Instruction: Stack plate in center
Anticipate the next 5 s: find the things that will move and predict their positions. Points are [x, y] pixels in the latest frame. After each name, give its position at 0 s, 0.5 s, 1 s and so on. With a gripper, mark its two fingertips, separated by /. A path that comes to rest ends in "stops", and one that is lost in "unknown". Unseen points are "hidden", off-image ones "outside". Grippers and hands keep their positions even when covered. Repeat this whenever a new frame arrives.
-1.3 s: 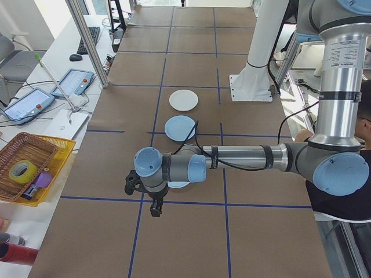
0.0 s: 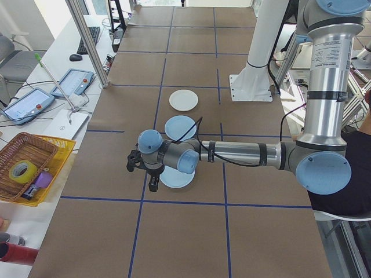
light blue plate: [177, 173] [177, 172] [177, 171] [177, 170] [176, 168] [176, 166] [176, 159] [177, 150] [178, 140] [179, 131] [180, 123]
robot gripper: [152, 191]/[154, 188] [158, 193]/[160, 189] [165, 194]/[165, 191] [169, 195]/[170, 191] [170, 193]/[170, 190] [171, 191]/[171, 189] [171, 184]/[172, 183] [172, 174]/[172, 173] [172, 165]/[173, 163] [176, 152]/[177, 150] [180, 139]/[181, 137]

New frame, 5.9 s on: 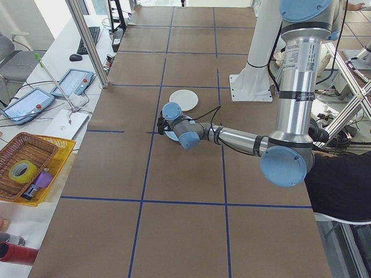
white plate: [184, 100] [184, 100] [184, 100] [184, 100] [184, 100] [184, 100] [184, 100] [184, 99] [182, 101] [179, 104] [176, 107]
robot gripper: [183, 143]/[184, 140] [183, 129]/[184, 126] [184, 115]/[184, 112] [186, 112]/[186, 109] [186, 111]/[186, 108] [186, 111]/[186, 109] [186, 111]/[186, 109] [185, 110]/[185, 108] [182, 112]/[182, 111] [178, 116]/[179, 114] [174, 119]/[175, 118]

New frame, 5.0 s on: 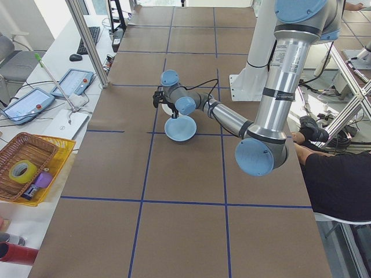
white plate: [176, 106] [174, 118] [177, 122] [179, 125] stops
robot gripper: [174, 119]/[175, 117] [171, 131]/[171, 129] [173, 135]/[173, 134] [172, 138]/[172, 136] [163, 140]/[164, 137] [153, 149]/[155, 146] [142, 168]/[144, 165] [146, 204]/[148, 201] [149, 215]/[151, 212] [149, 217]/[151, 214] [150, 219]/[152, 215]

